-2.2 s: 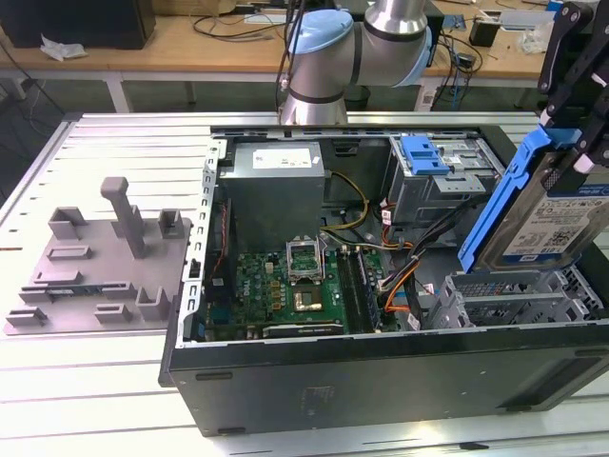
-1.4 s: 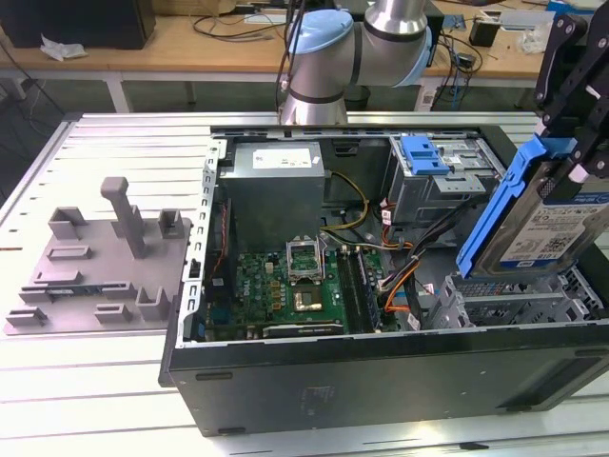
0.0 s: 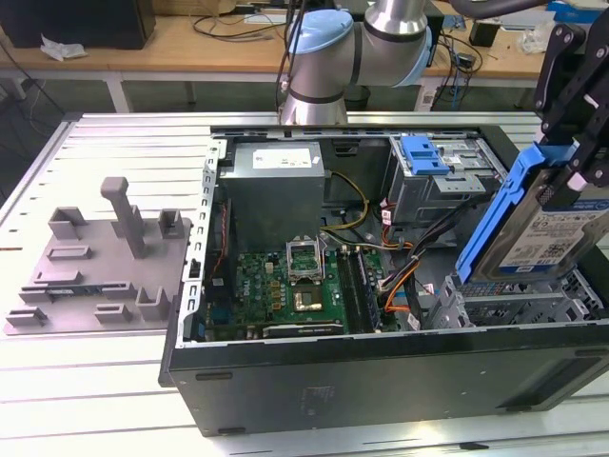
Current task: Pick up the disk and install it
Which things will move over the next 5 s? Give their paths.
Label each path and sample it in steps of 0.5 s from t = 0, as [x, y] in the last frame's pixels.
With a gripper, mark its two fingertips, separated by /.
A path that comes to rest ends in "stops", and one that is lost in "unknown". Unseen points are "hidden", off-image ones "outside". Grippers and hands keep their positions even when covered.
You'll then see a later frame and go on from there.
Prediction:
hard disk in blue caddy: [546, 217] [546, 219] [545, 221] [544, 223] [544, 225] [542, 228] [540, 232] [537, 236] [534, 240] [532, 243] [530, 246]
gripper: [535, 175]/[552, 200] [534, 177]/[551, 202] [533, 180]/[550, 204] [533, 182]/[549, 207] [533, 184]/[549, 208] [532, 186]/[548, 211] [530, 190]/[546, 214] [526, 196]/[542, 220] [523, 201]/[538, 225] [521, 204]/[536, 229] [519, 208]/[533, 233]

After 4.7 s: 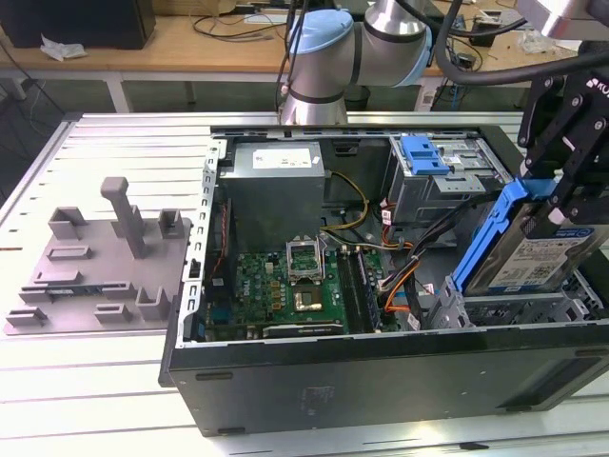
hard disk in blue caddy: [531, 244] [529, 247] [527, 250] [526, 252] [524, 255] [521, 258] [519, 261] [518, 262] [509, 278] [497, 297] [488, 312]
gripper: [520, 206]/[535, 230] [518, 209]/[533, 234] [517, 212]/[531, 236] [515, 214]/[529, 239] [514, 217]/[527, 242] [511, 221]/[525, 245] [509, 225]/[522, 249] [508, 226]/[522, 250] [507, 222]/[524, 255] stops

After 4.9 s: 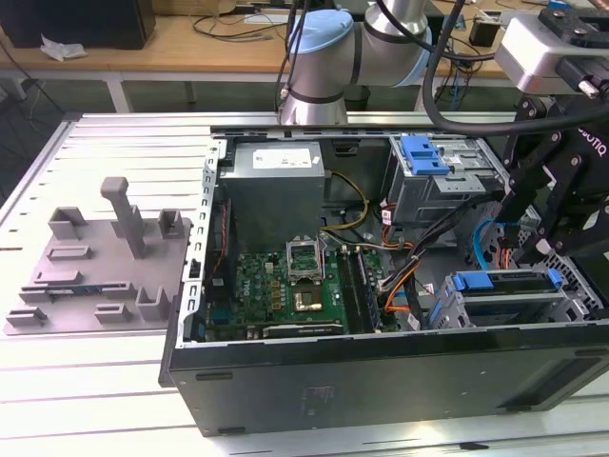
gripper: [506, 220]/[525, 256] [506, 220]/[525, 256] [506, 220]/[525, 257] [497, 209]/[518, 241] [492, 197]/[512, 225] [488, 187]/[508, 211] [490, 185]/[511, 207] [492, 184]/[515, 206] [499, 177]/[522, 196] [506, 174]/[530, 192] [517, 175]/[543, 190]

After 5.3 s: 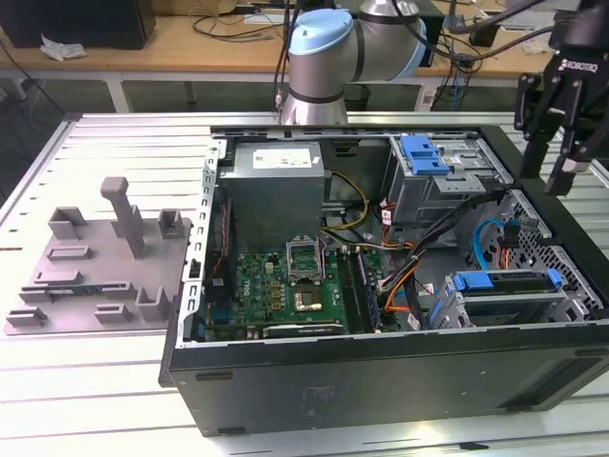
gripper: [529, 177]/[556, 192] [536, 185]/[563, 201] [530, 193]/[555, 209] [528, 196]/[549, 211] [529, 200]/[551, 214] [528, 203]/[548, 217] [527, 207]/[546, 220] [529, 210]/[549, 223] [525, 213]/[543, 226] stops

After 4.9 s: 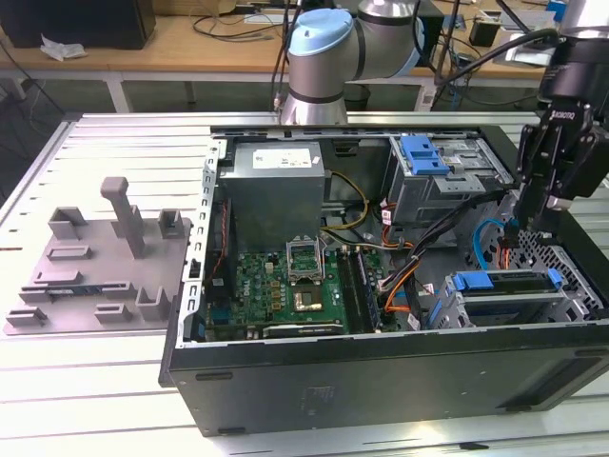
gripper: [525, 218]/[543, 229] [525, 219]/[535, 225] [525, 219]/[533, 224] [525, 220]/[533, 225] [525, 221]/[533, 226] [527, 223]/[530, 224] [527, 223]/[530, 225] [526, 223]/[529, 225] [526, 221]/[529, 223] [526, 228]/[529, 230] [527, 233]/[530, 235]

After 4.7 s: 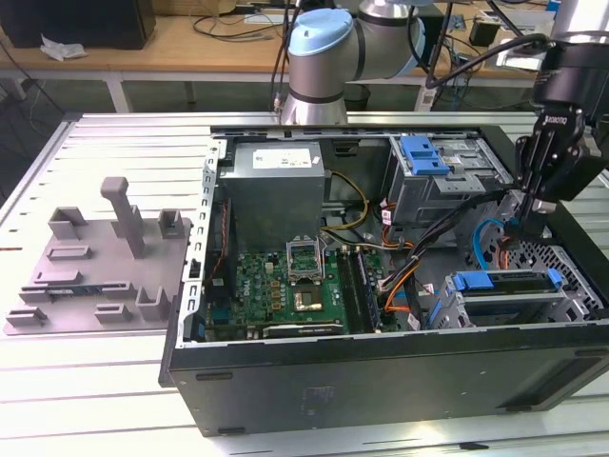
gripper: [527, 230]/[529, 232] [527, 235]/[530, 238] [528, 240]/[531, 243] [530, 244]/[533, 247] [530, 245]/[532, 248] [525, 244]/[528, 247] stops

